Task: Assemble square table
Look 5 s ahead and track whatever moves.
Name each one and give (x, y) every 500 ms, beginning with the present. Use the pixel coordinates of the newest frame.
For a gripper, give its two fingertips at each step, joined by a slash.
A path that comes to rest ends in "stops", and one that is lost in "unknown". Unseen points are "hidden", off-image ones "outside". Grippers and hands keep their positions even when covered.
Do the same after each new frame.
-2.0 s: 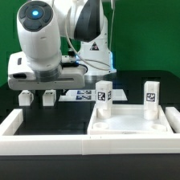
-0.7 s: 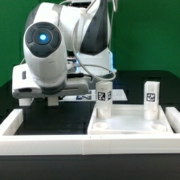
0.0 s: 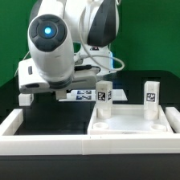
white table leg: (61, 92) (66, 80) (66, 82) (63, 75) (62, 78) (61, 81) (62, 84) (72, 85) (96, 84) (111, 85) (129, 88)
gripper: (55, 93)/(65, 92) (60, 80)/(71, 79) (60, 85)/(72, 83) (55, 74)/(68, 72) (52, 76)/(65, 76) (54, 73)/(68, 74) (53, 76)/(67, 78) (66, 76)/(81, 77) (88, 75)/(104, 74) (85, 76)/(101, 75) (126, 81)/(142, 79)

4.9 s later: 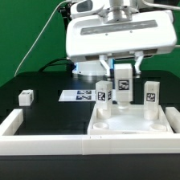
white table leg: (123, 86) (153, 96) (153, 97) (154, 99) (155, 102) (156, 103) (157, 103) (159, 105) (159, 106) (158, 106) (158, 107)
gripper: (117, 79)/(133, 77) (141, 89)/(157, 88) (149, 90)/(164, 88) (154, 94)/(169, 93) (146, 95)/(161, 94) (147, 95)/(162, 95) (148, 96)/(163, 95) (152, 97)/(167, 96) (151, 98)/(166, 98) (149, 98)/(164, 98) (149, 99)/(165, 98)

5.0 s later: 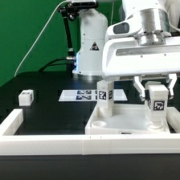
white table leg: (158, 107) (160, 109) (159, 109) (156, 108) (156, 108) (156, 108) (156, 108) (156, 108) (156, 108) (157, 108) (164, 108)
white square tabletop with two attached legs: (129, 119) (129, 120) (129, 120) (129, 120) (129, 120) (129, 120) (129, 120) (129, 120) (129, 120) (129, 120) (135, 121)
gripper: (149, 99)/(165, 98) (152, 102)/(167, 101) (149, 103)/(169, 102) (143, 104)/(176, 102) (140, 97)/(174, 95) (141, 94)/(175, 90) (141, 96)/(174, 90) (139, 101)/(167, 96) (146, 100)/(160, 97) (146, 99)/(161, 97) (158, 98)/(171, 98)

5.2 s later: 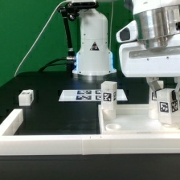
gripper: (163, 98)/(175, 99) (166, 98)/(176, 100) (160, 96)/outside (150, 99)/outside (152, 101)/outside (154, 102)/outside (162, 101)/(176, 99) (163, 100)/(178, 99) (163, 100)/(177, 101) (165, 99)/(177, 101) (159, 98)/outside

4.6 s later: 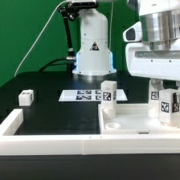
gripper: (165, 99)/(177, 101) (158, 99)/outside (155, 100)/outside (155, 101)/outside (159, 102)/outside (164, 101)/(176, 99) (163, 100)/(178, 100) (164, 100)/(178, 102) (165, 100)/(178, 102) (156, 100)/outside (154, 102)/outside

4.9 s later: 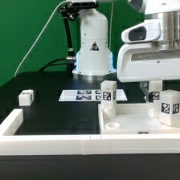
gripper: (154, 102)/outside (155, 104)/outside (161, 103)/(178, 99) (162, 103)/(175, 100) (162, 102)/(177, 102) (165, 102)/(178, 104) (162, 101)/outside (156, 102)/outside (157, 105)/outside (159, 106)/outside (166, 105)/(178, 103)

